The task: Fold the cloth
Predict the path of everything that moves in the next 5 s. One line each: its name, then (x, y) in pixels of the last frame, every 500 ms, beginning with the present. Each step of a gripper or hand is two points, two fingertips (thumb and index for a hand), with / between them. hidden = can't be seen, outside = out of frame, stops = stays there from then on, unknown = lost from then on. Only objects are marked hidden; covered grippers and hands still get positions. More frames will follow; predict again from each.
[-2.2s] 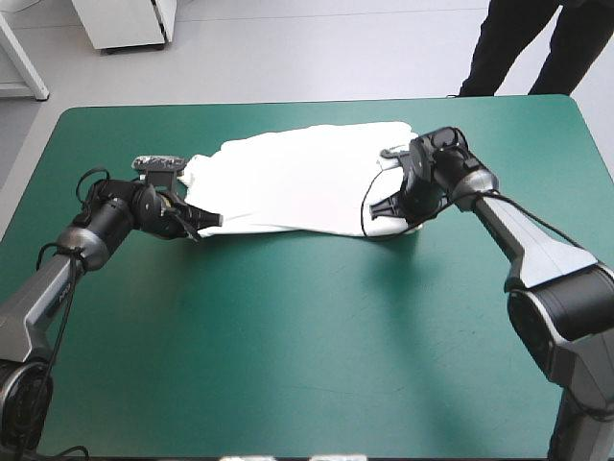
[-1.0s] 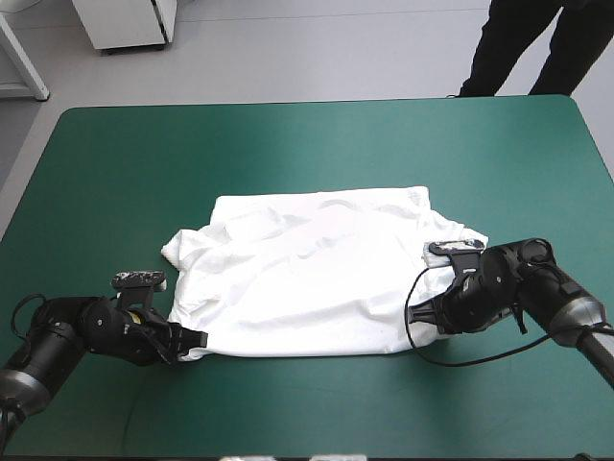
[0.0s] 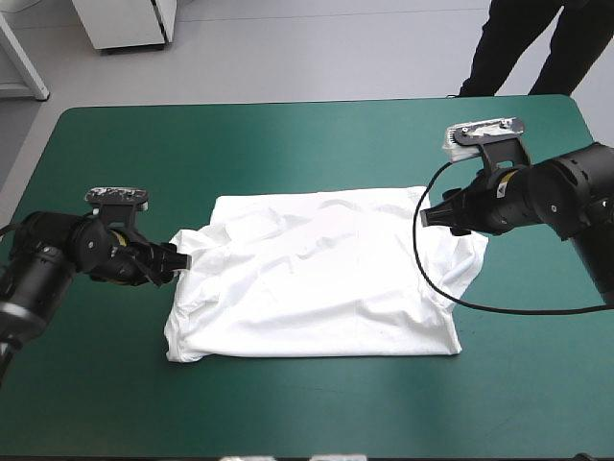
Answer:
left gripper: (154, 273)/(178, 274) (158, 260)/(177, 264) (161, 247)/(177, 254) (176, 248)/(180, 250) (228, 204)/(234, 205) (244, 220)/(263, 225) (241, 216)/(271, 224) (205, 226)/(234, 233) (171, 256)/(199, 261) stops
right gripper: (455, 233)/(480, 230) (458, 233)/(483, 230) (461, 232)/(486, 230) (462, 232)/(486, 229) (462, 231)/(487, 229) (463, 231)/(488, 228) (476, 225)/(502, 225) (492, 219)/(518, 223) (485, 224)/(511, 229) (472, 238)/(494, 242) (470, 245)/(479, 247)

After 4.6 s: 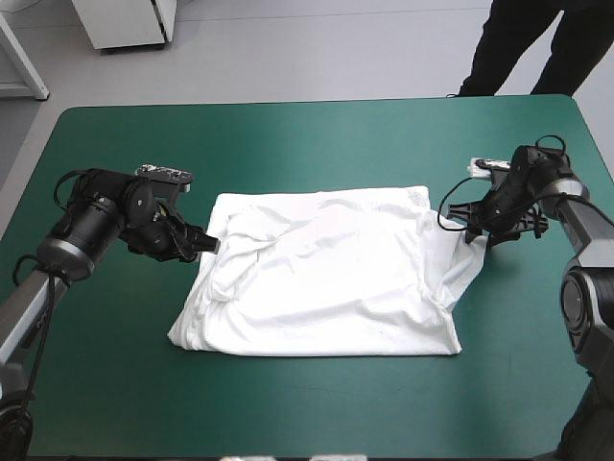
left gripper: (170, 255)/(198, 260) (170, 255)/(198, 259) (170, 254)/(198, 258) (170, 253)/(198, 258) (170, 252)/(198, 257) (170, 263)/(197, 267) (169, 300)/(196, 303) (170, 332)/(195, 334) (177, 339)/(196, 341) (180, 339)/(194, 341) (183, 338)/(192, 339)
right gripper: (468, 241)/(490, 246) (471, 247)/(476, 248) (424, 239)/(428, 240) (384, 234)/(389, 235) (362, 244)/(376, 245) (361, 259)/(383, 260) (411, 285)/(434, 285) (452, 307)/(477, 307) (452, 308)/(477, 307) (450, 320)/(472, 320) (447, 335)/(466, 334)

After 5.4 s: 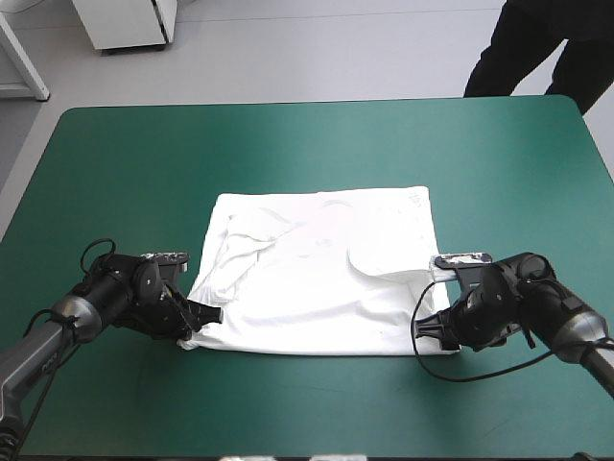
white t-shirt: (319, 276) (321, 276) (322, 277) (324, 256) (325, 225) (326, 217) stops
left gripper: (185, 337)/(190, 338) (187, 333)/(192, 334) (190, 328)/(194, 329) (199, 280)/(204, 281) (203, 220)/(208, 221) (220, 185)/(226, 186) (224, 195)/(239, 195) (221, 190)/(242, 190) (222, 184)/(246, 184) (256, 201)/(273, 201) (291, 217)/(301, 219)
right gripper: (445, 348)/(460, 348) (444, 353)/(455, 353) (443, 358)/(449, 358) (444, 301)/(449, 301) (452, 240)/(457, 240) (438, 193)/(443, 193) (429, 201)/(438, 201) (423, 192)/(440, 191) (423, 174)/(449, 174) (433, 168)/(458, 169) (444, 162)/(468, 164)

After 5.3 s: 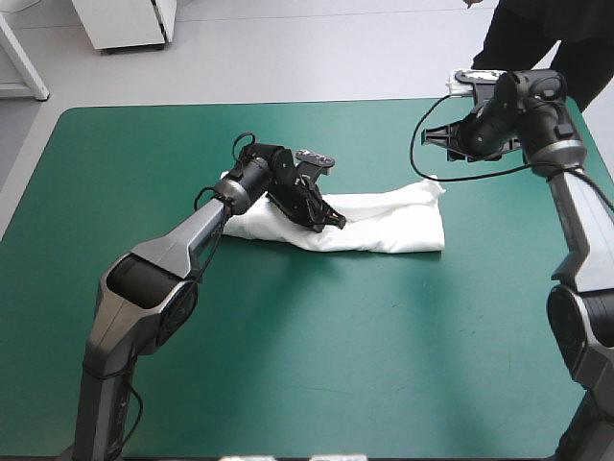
white t-shirt: (326, 218) (326, 218) (326, 218) (325, 218) (323, 218) (318, 202) (314, 200) (297, 203) (280, 206) (263, 209) (264, 210)
left gripper: (315, 229)/(319, 230) (315, 229)/(319, 230) (315, 229)/(319, 230) (315, 229)/(319, 230) (315, 229)/(319, 230) (315, 229)/(319, 230) (279, 211)/(284, 213) (240, 248)/(245, 250) (201, 288)/(206, 290) (164, 326)/(169, 328) (165, 326)/(170, 328)
right gripper: (451, 158)/(475, 160) (439, 185)/(451, 194) (425, 208)/(427, 220) (405, 213)/(408, 219) (399, 216)/(402, 221) (385, 176)/(387, 181) (373, 172)/(376, 177) (323, 181)/(327, 185) (272, 190)/(276, 195) (224, 199)/(229, 203) (250, 193)/(261, 200)
person's hand: (474, 2)/(467, 3) (473, 2)/(466, 3) (473, 3)/(465, 4) outside outside outside (475, 2)/(468, 3) (481, 4)/(473, 5) (486, 7)/(478, 7) (492, 10)/(484, 9) (492, 10)/(484, 10)

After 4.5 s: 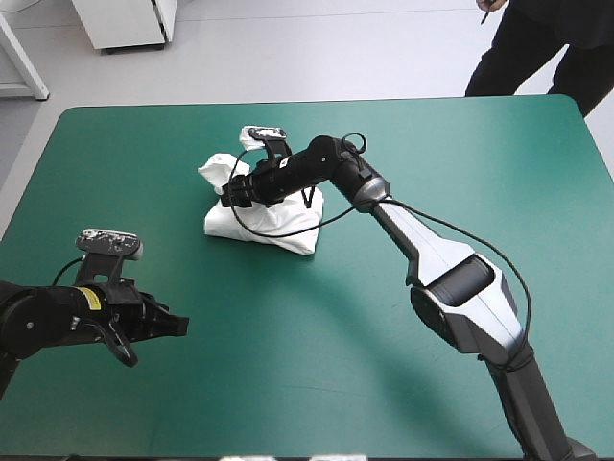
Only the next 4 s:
white t-shirt: (263, 209) (264, 210) (264, 210) (264, 210) (268, 211) (321, 217) (374, 223) (432, 229) (512, 238)
right gripper: (223, 199)/(227, 204) (249, 193)/(259, 200) (283, 177)/(296, 185) (311, 219)/(322, 233) (313, 232)/(317, 240) (367, 239)/(371, 246) (421, 247)/(425, 252) (481, 254)/(485, 258) (567, 265)/(570, 269)

